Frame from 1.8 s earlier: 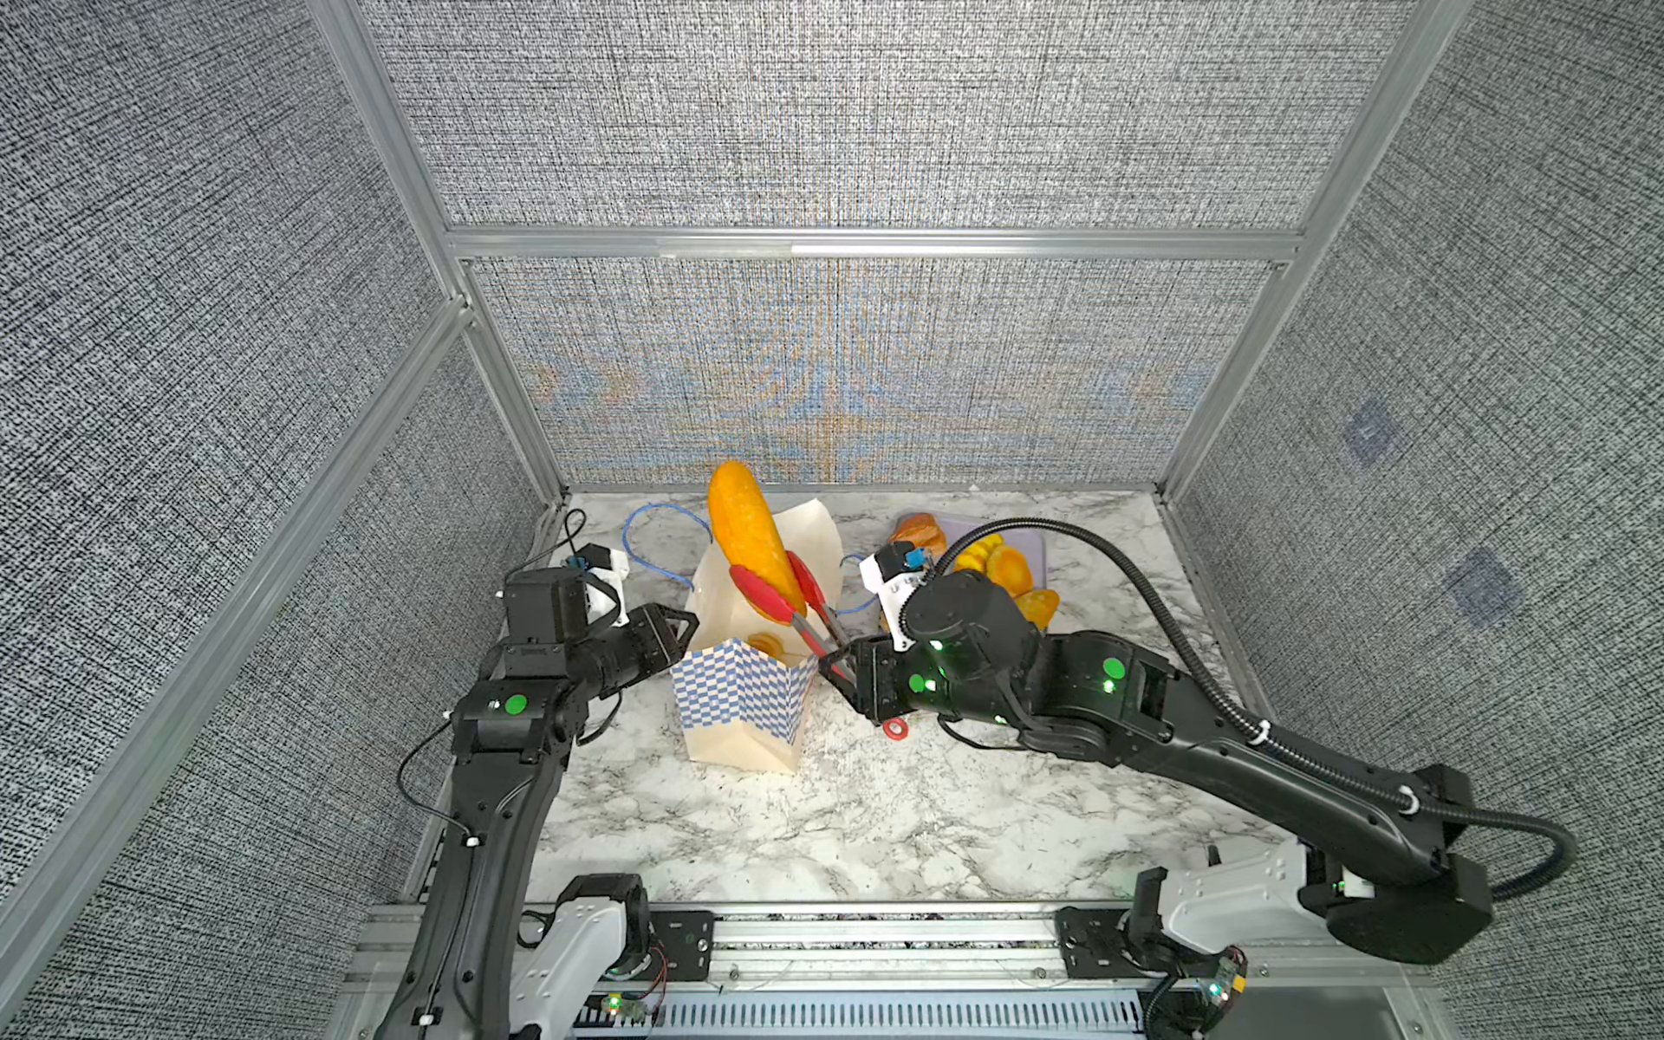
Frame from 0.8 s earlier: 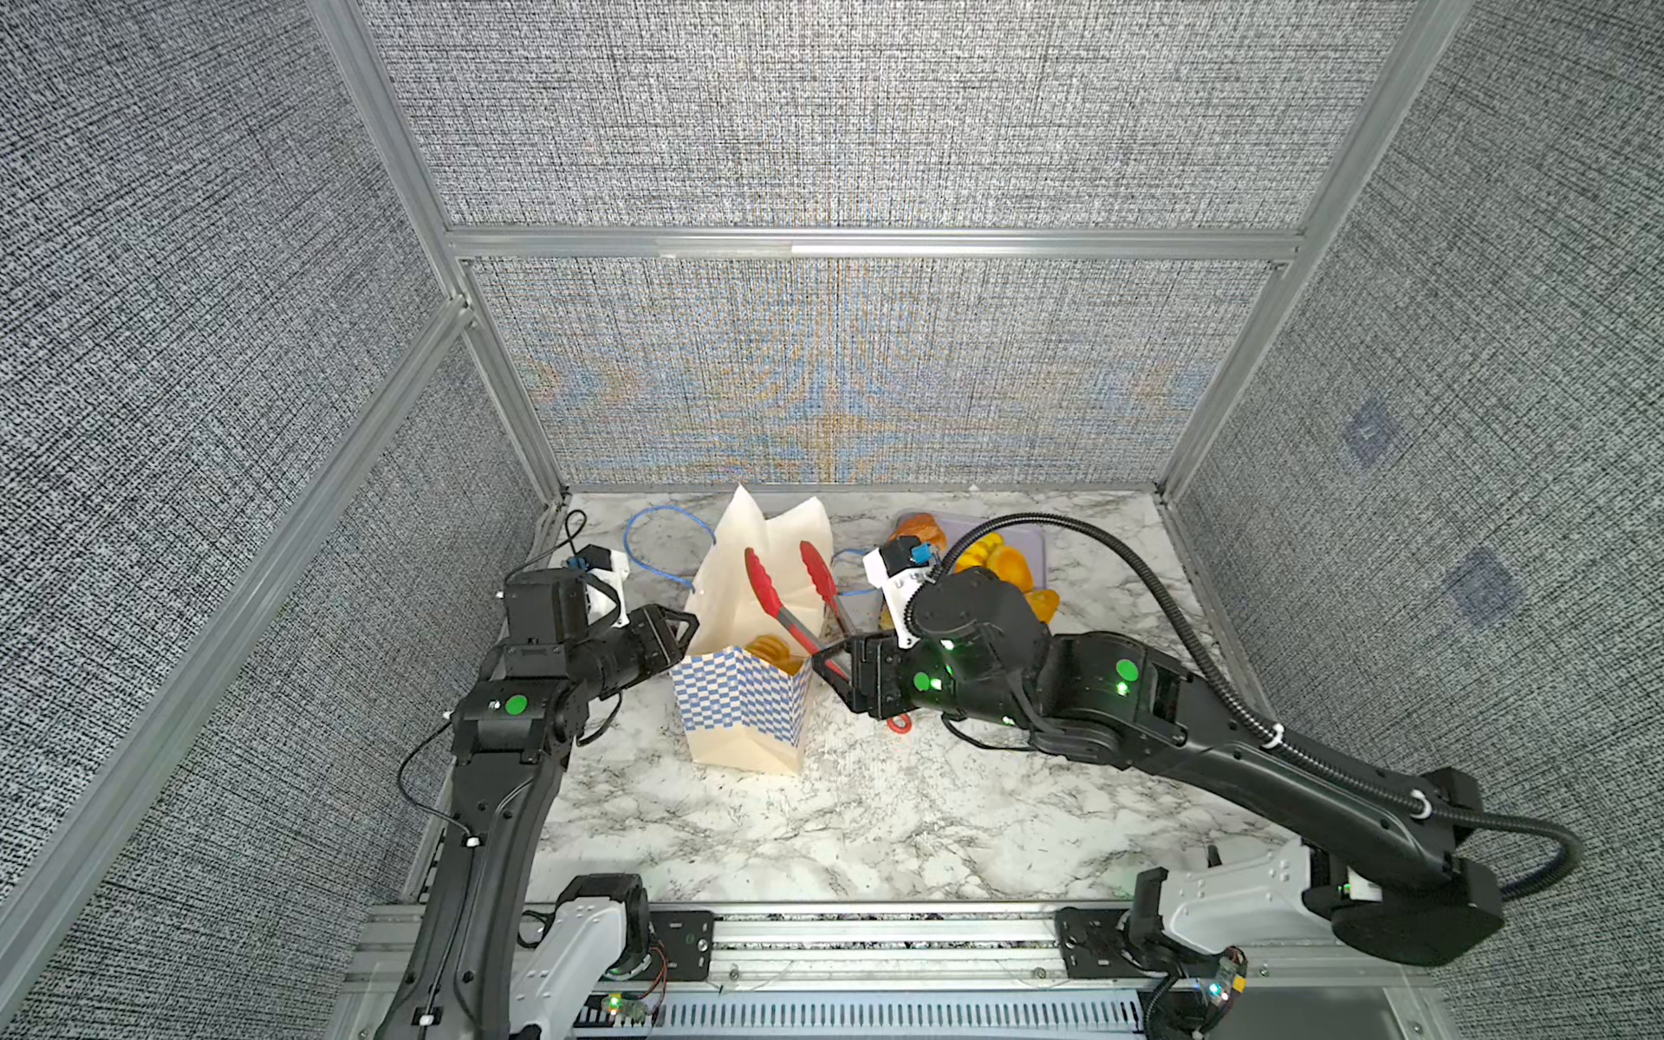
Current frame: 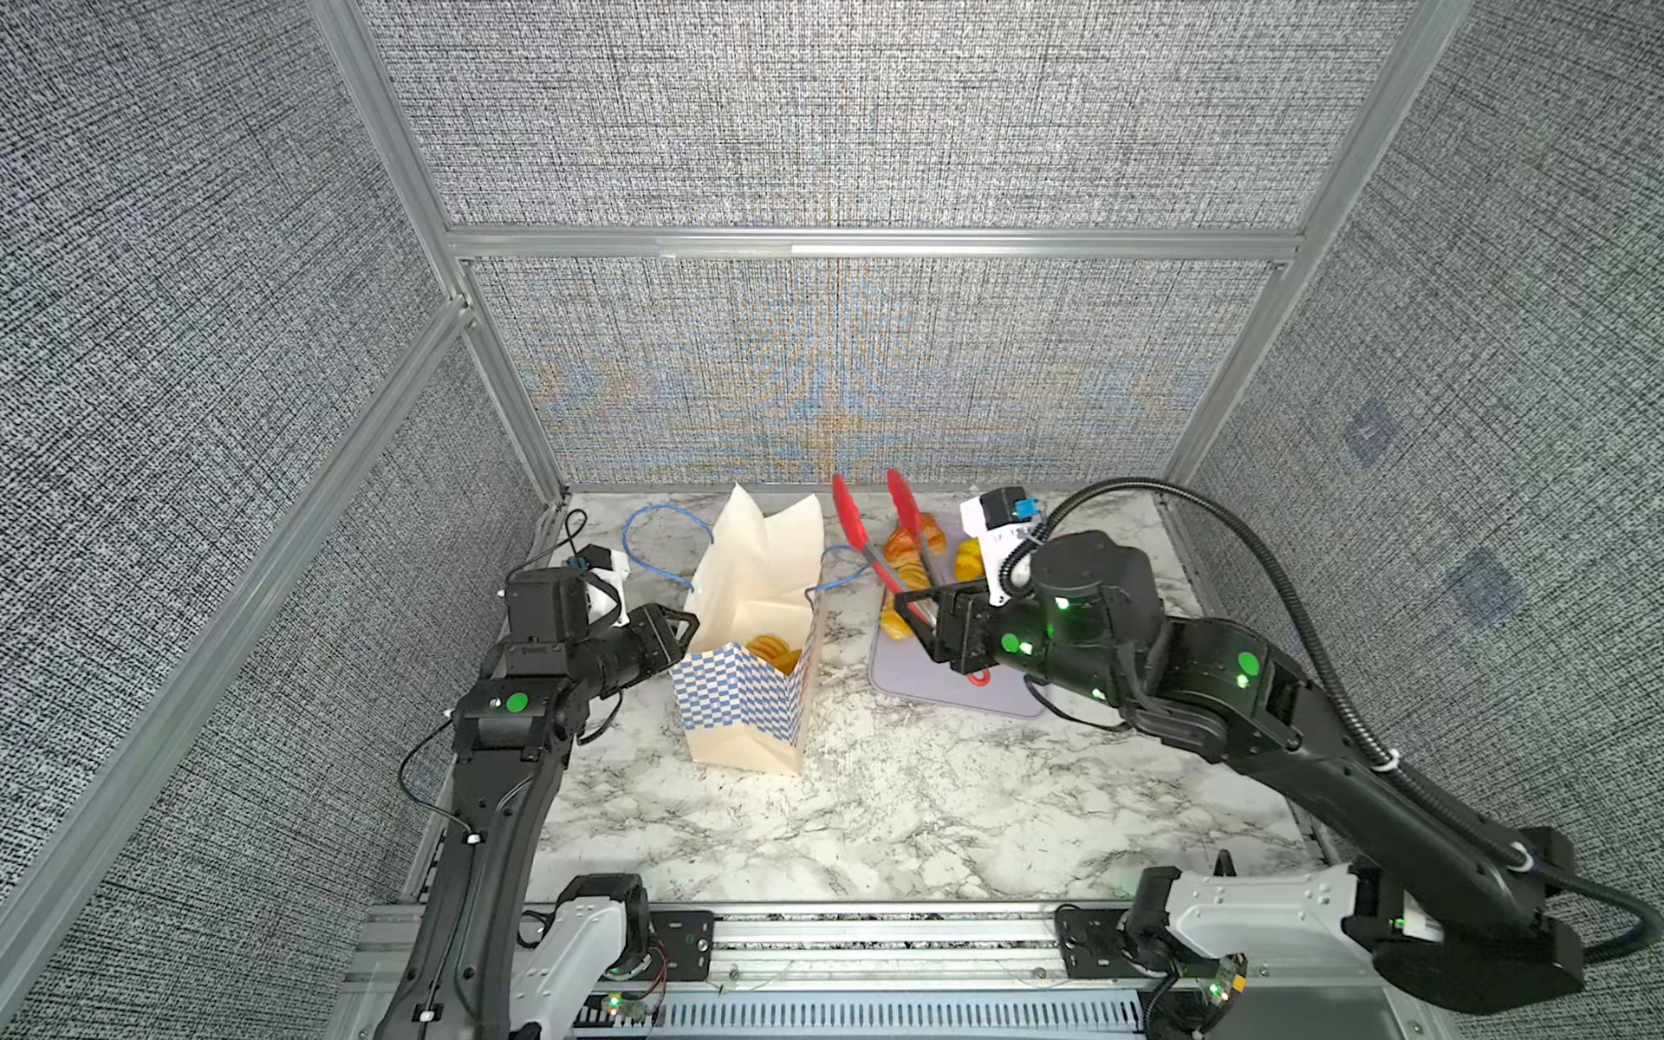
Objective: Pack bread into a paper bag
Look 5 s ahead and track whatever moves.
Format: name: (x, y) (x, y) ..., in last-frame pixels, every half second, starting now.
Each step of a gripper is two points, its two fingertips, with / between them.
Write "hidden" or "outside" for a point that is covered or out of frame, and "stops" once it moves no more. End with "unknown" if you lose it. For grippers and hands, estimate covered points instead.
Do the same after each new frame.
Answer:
striped spiral bread: (907, 601) (907, 601) (907, 601) (907, 601) (907, 601) (908, 601) (912, 604) (924, 612) (934, 610) (941, 560) (897, 496)
red tongs: (907, 569) (993, 590) (941, 645) (925, 636) (913, 627) (913, 627) (921, 634) (941, 646) (959, 651) (976, 618) (948, 569)
robot's right gripper: (898, 598)/(934, 592) (972, 608)/(1007, 612) (925, 654)/(959, 662) (905, 649)/(942, 660) (898, 637)/(934, 649) (899, 638)/(933, 649) (913, 646)/(939, 655) (938, 661)/(959, 668) (954, 668)/(974, 674) (973, 637)/(993, 643) (964, 588)/(981, 592)

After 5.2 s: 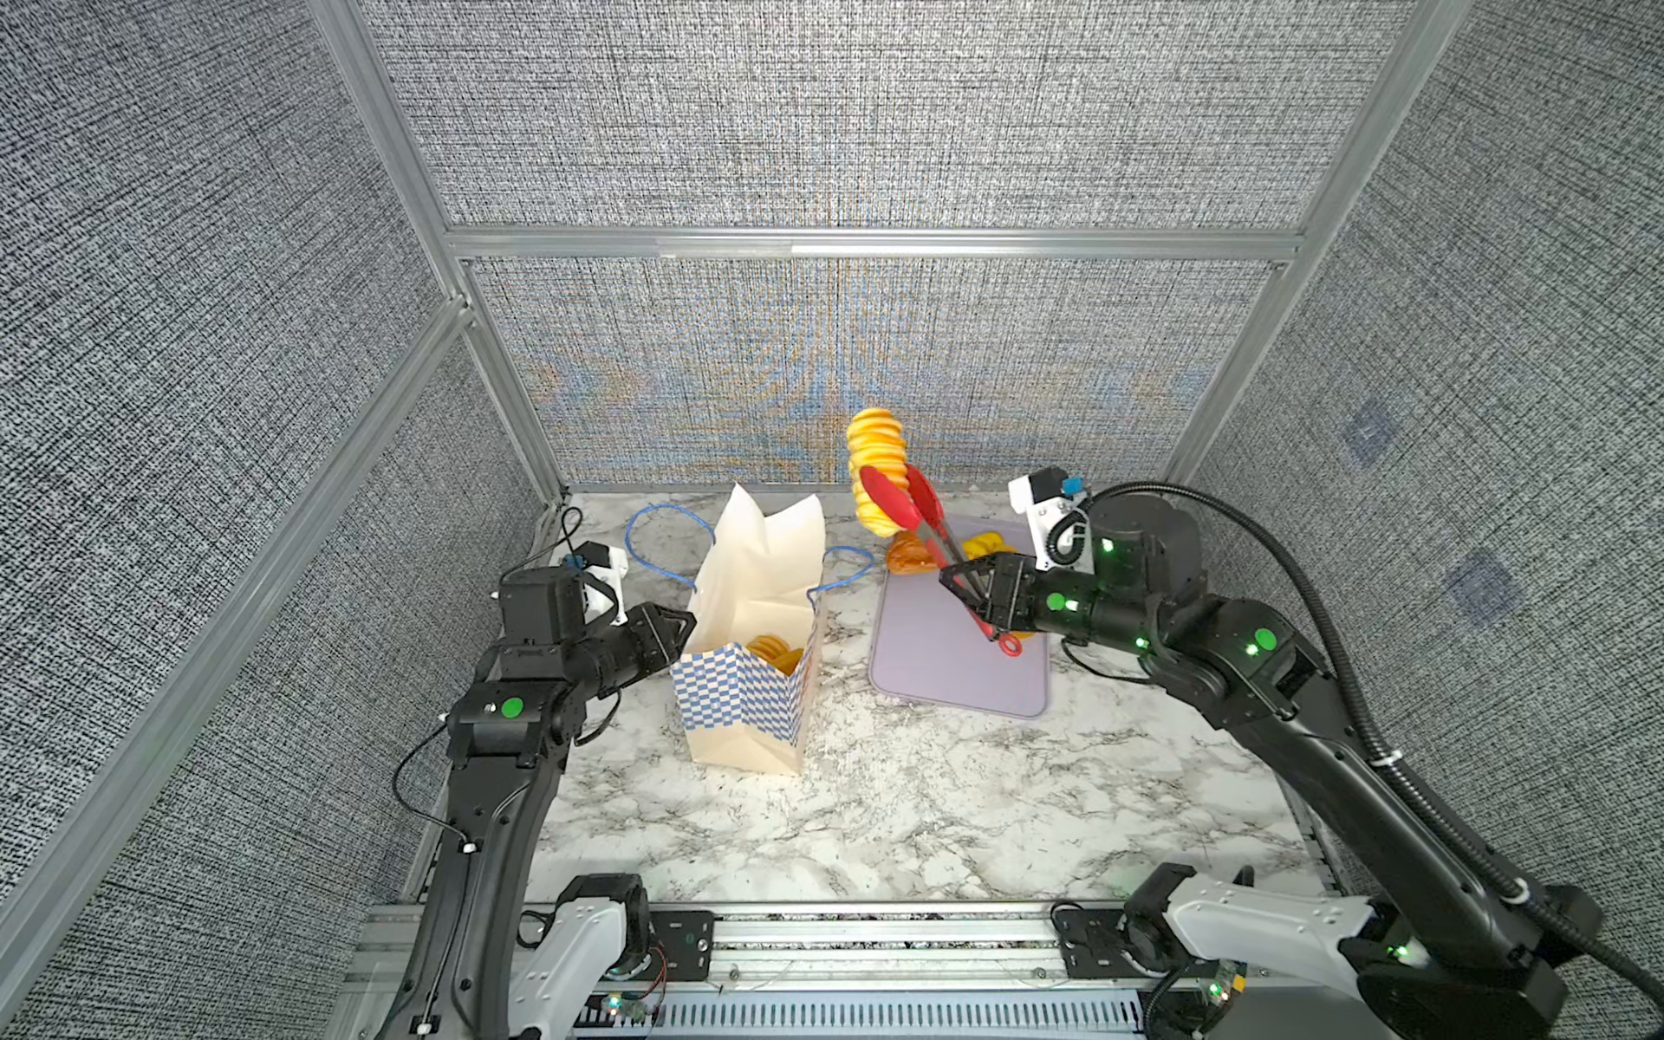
striped spiral bread: (879, 471) (800, 492) (744, 533) (765, 544) (785, 578) (792, 609) stops
red tongs: (936, 549) (875, 570) (829, 606) (843, 615) (848, 616) (856, 596) (932, 572) (1023, 593) (1058, 664) (1047, 667) (1042, 659)
robot's right gripper: (942, 574)/(958, 576) (865, 589)/(881, 584) (838, 632)/(857, 625) (847, 648)/(869, 639) (842, 650)/(874, 637) (843, 634)/(874, 620) (915, 583)/(949, 575) (1021, 613)/(1055, 619) (1042, 670)/(1070, 685) (1028, 670)/(1054, 687) (1023, 667)/(1050, 686)

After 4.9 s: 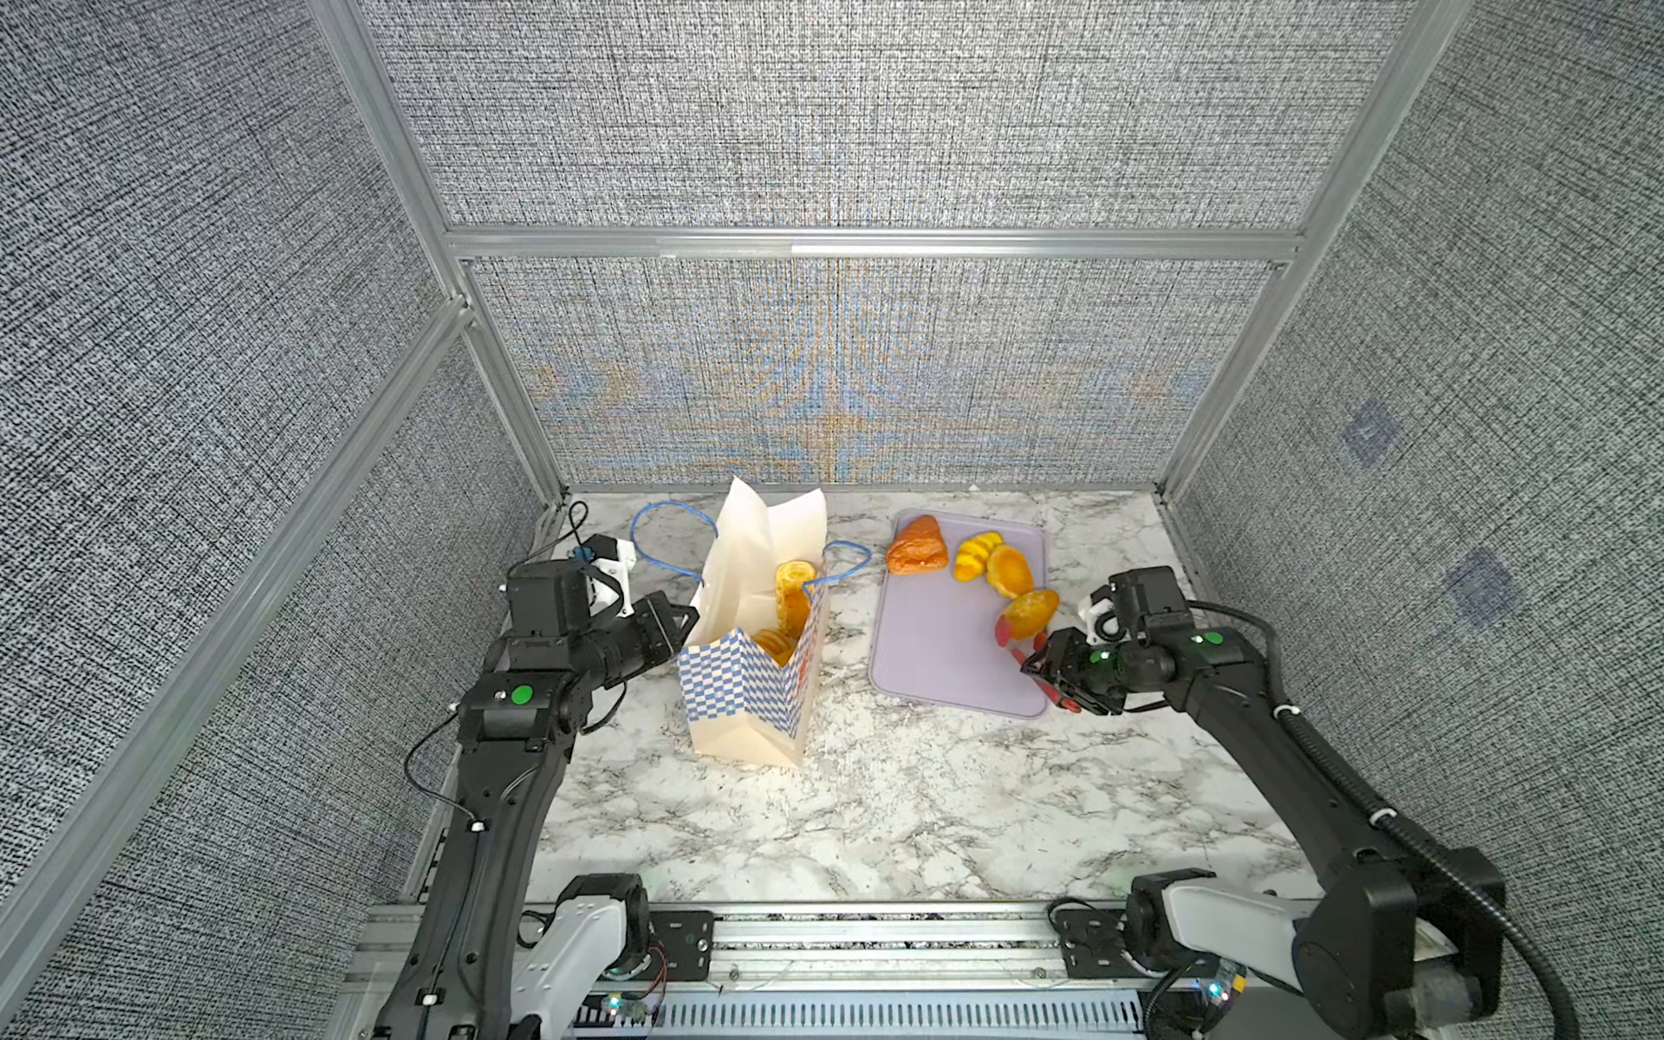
oval golden bread: (1030, 614) (1030, 614) (1029, 610) (1025, 604) (1007, 583) (952, 532) (897, 481) (832, 478) (770, 517) (775, 545) (777, 610)
red tongs: (1043, 660) (1037, 653) (1035, 650) (1037, 653) (1028, 653) (995, 618) (962, 583) (915, 580) (860, 602) stops
robot's right gripper: (1023, 668)/(1051, 686) (1018, 661)/(1047, 682) (1017, 655)/(1044, 675) (1026, 663)/(1045, 678) (1024, 673)/(1040, 685) (1010, 642)/(1025, 648) (992, 595)/(1007, 595) (900, 609)/(915, 602) (860, 628)/(875, 620) (856, 645)/(882, 632) (853, 645)/(883, 630)

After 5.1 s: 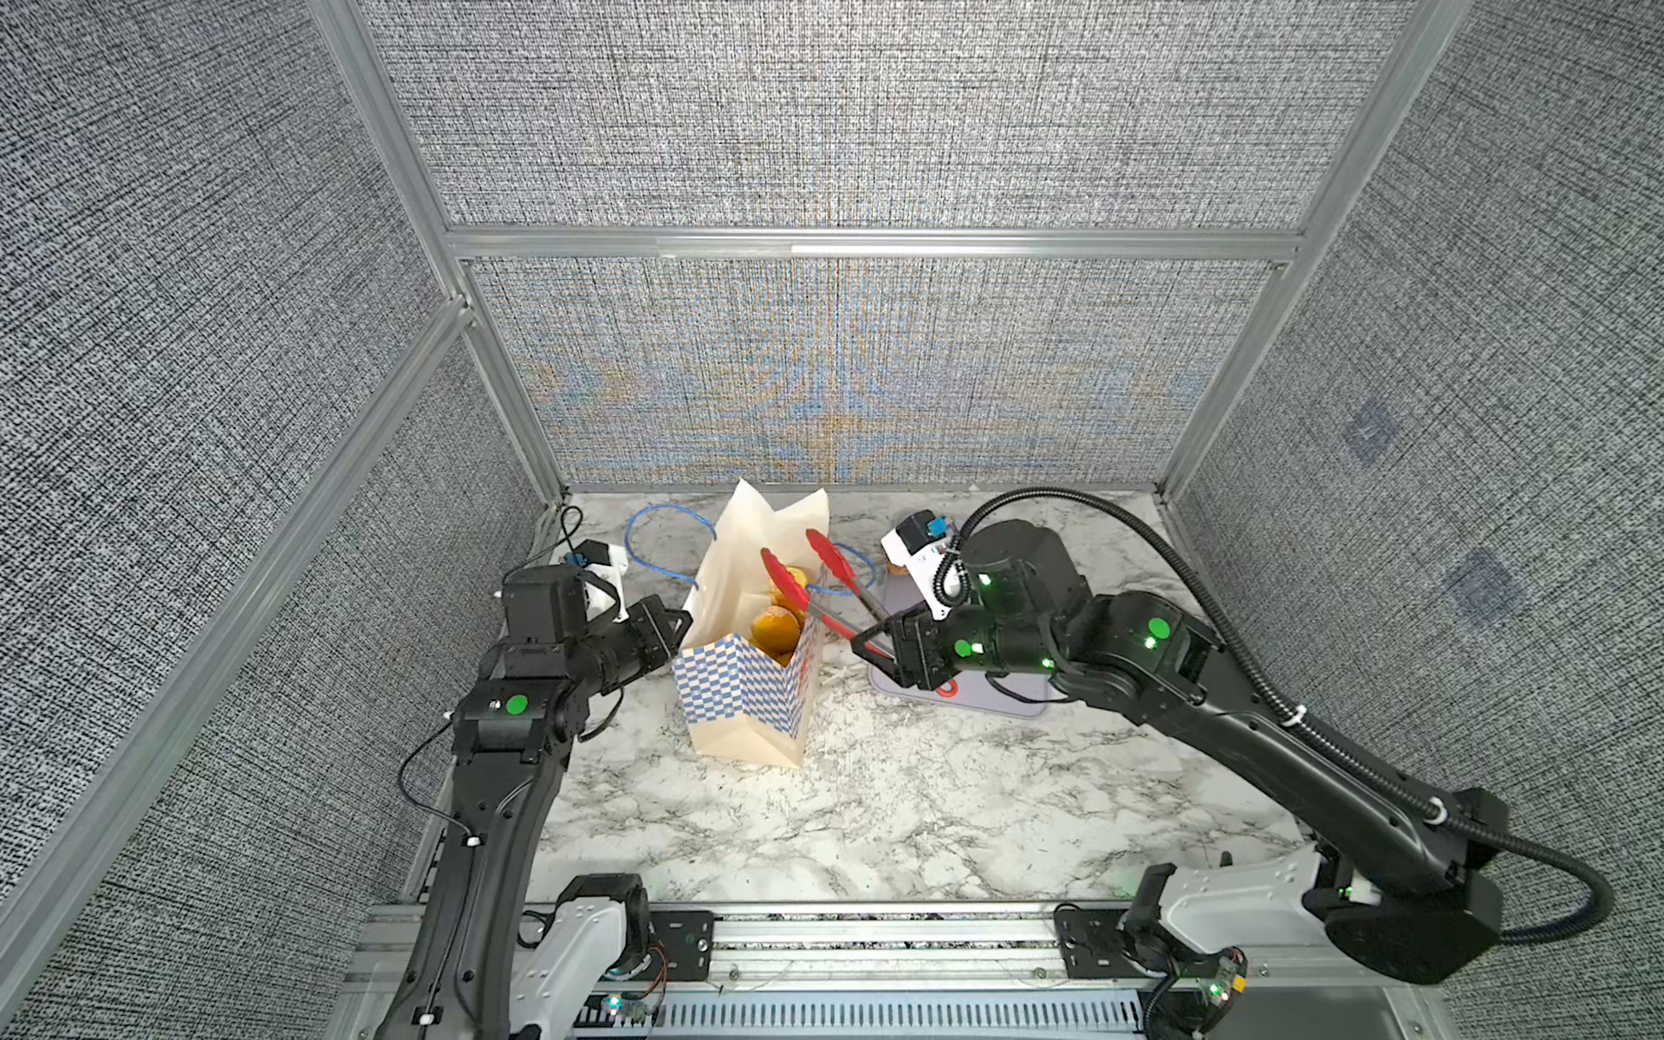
small round orange bun: hidden hidden hidden (1011, 572) (1011, 572) (1011, 572) (1011, 572) (1009, 570) (1007, 567) (1009, 554) (962, 497)
red tongs: (855, 611) (915, 613) (975, 614) (1035, 616) (1036, 638) (1030, 635) (1022, 614) (1022, 605) (1022, 597) (1024, 590) (993, 546)
robot's right gripper: (853, 643)/(883, 629) (866, 601)/(895, 588) (970, 569)/(1001, 569) (1016, 630)/(1047, 637) (1020, 657)/(1052, 665) (1011, 650)/(1047, 659) (1007, 628)/(1042, 637) (1008, 612)/(1042, 620) (1009, 604)/(1036, 612) (1018, 602)/(1042, 609) (988, 564)/(1013, 567)

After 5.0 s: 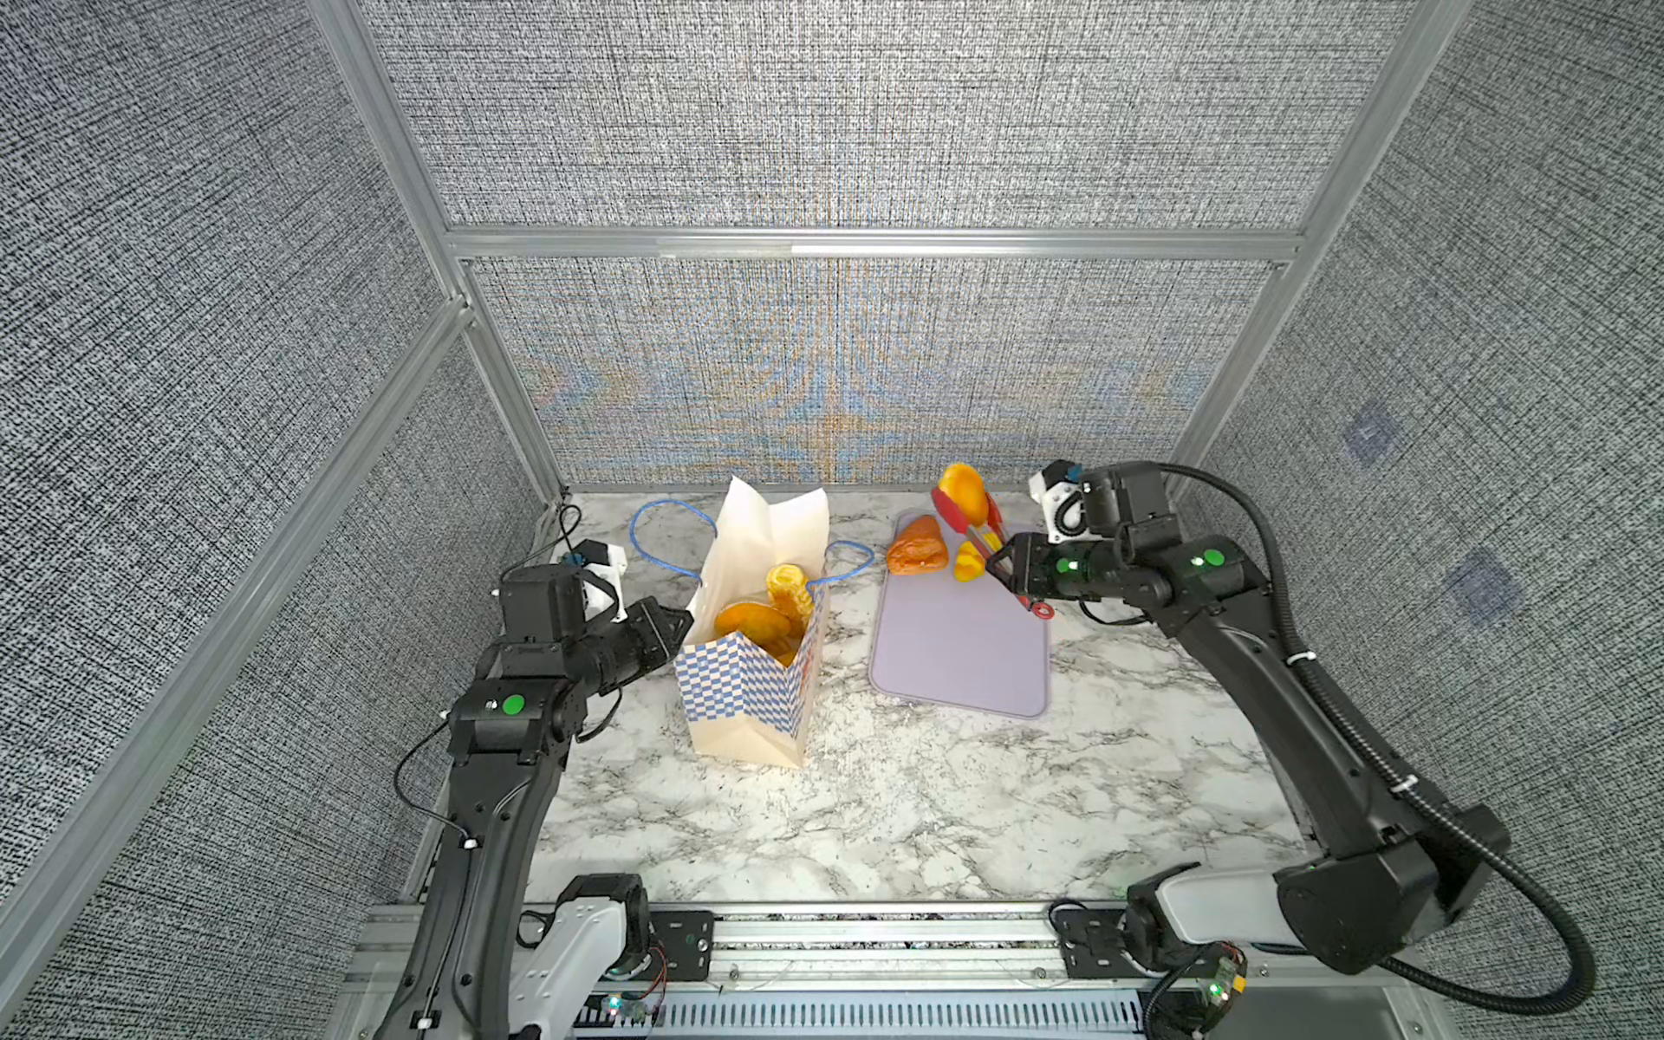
small round orange bun: (962, 497) (874, 461) (783, 481) (769, 546) (778, 629) stops
red tongs: (993, 546) (924, 526) (853, 543) (836, 575) (840, 573) (853, 556) (914, 515) (993, 526) (1006, 569) stops
robot's right gripper: (988, 564)/(1013, 567) (926, 546)/(949, 542) (861, 566)/(881, 558) (842, 602)/(864, 590) (842, 604)/(871, 589) (848, 588)/(877, 572) (912, 536)/(945, 526) (980, 544)/(1014, 547) (994, 580)/(1025, 587) (988, 588)/(1018, 598) (979, 586)/(1009, 597)

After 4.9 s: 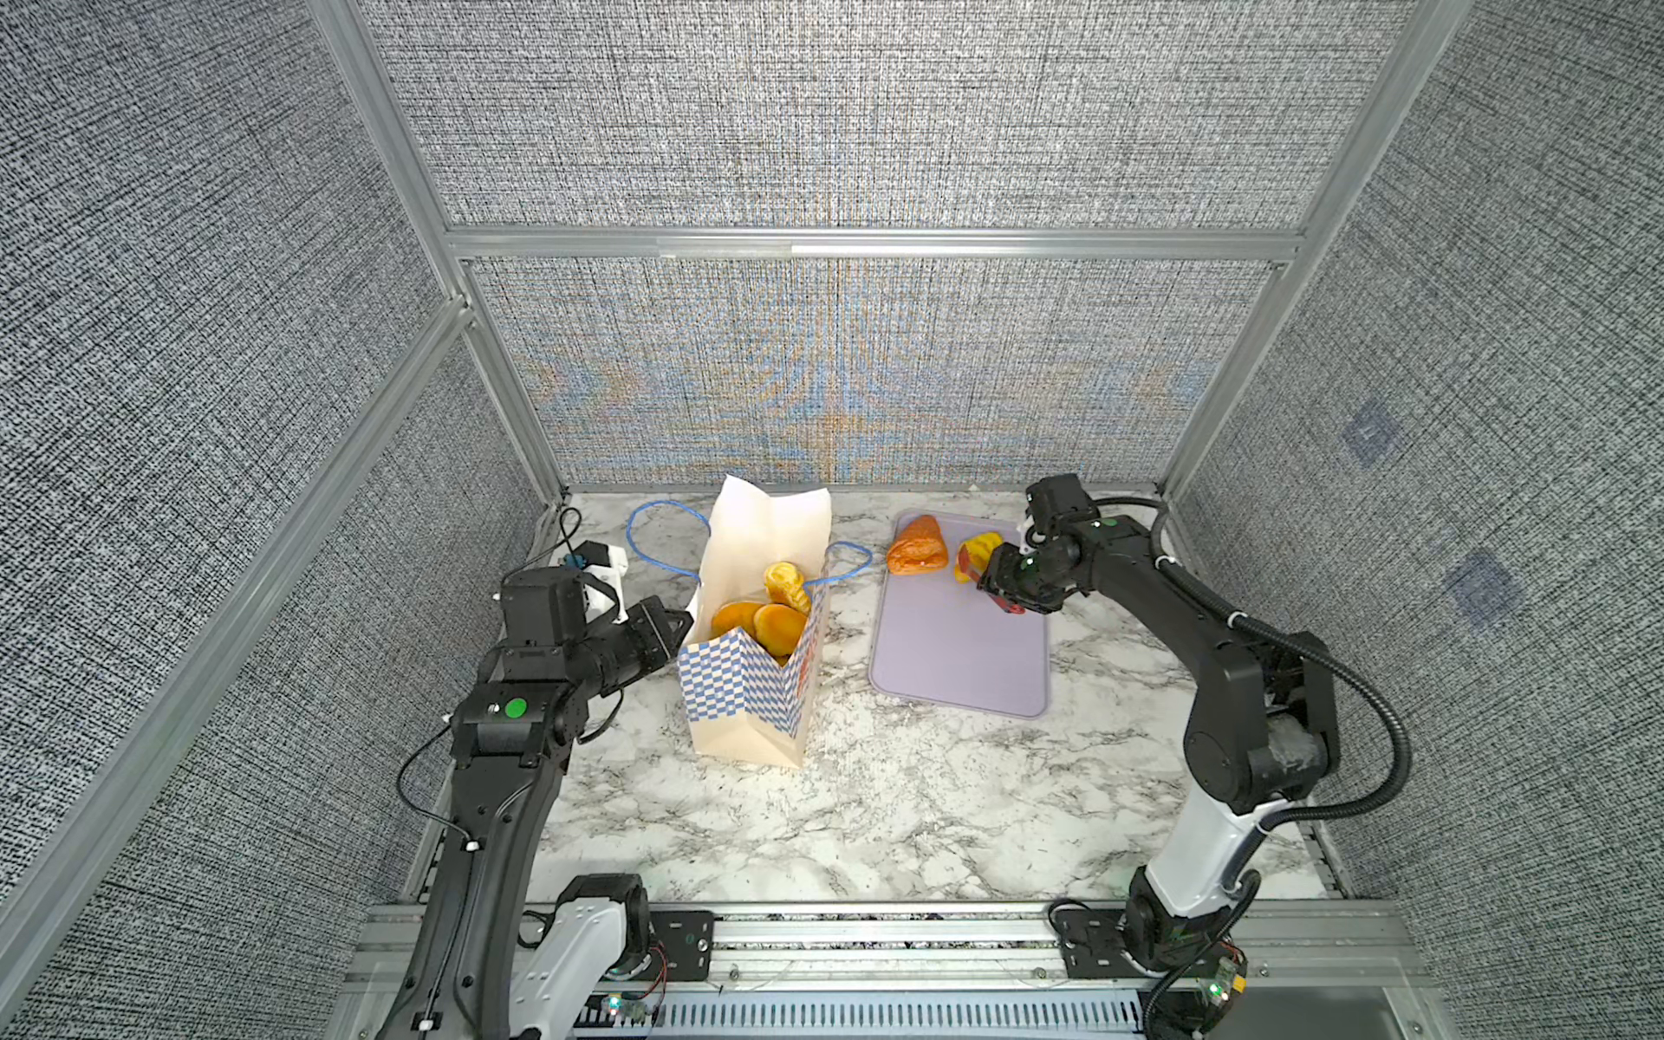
yellow croissant: (978, 554) (975, 554) (975, 554) (979, 548) (961, 518) (897, 471) (833, 479) (769, 515) (763, 547) (773, 596) (768, 626)
red tongs: (998, 575) (989, 570) (988, 572) (994, 574) (984, 556) (940, 527) (896, 540) (851, 573) (845, 595) (847, 598) (845, 578)
robot's right gripper: (980, 586)/(1010, 597) (972, 579)/(1003, 593) (971, 579)/(997, 591) (985, 584)/(1006, 594) (985, 570)/(1005, 579) (944, 542)/(964, 544) (884, 543)/(903, 538) (853, 594)/(871, 583) (854, 627)/(872, 614) (850, 632)/(875, 614) (848, 613)/(877, 593)

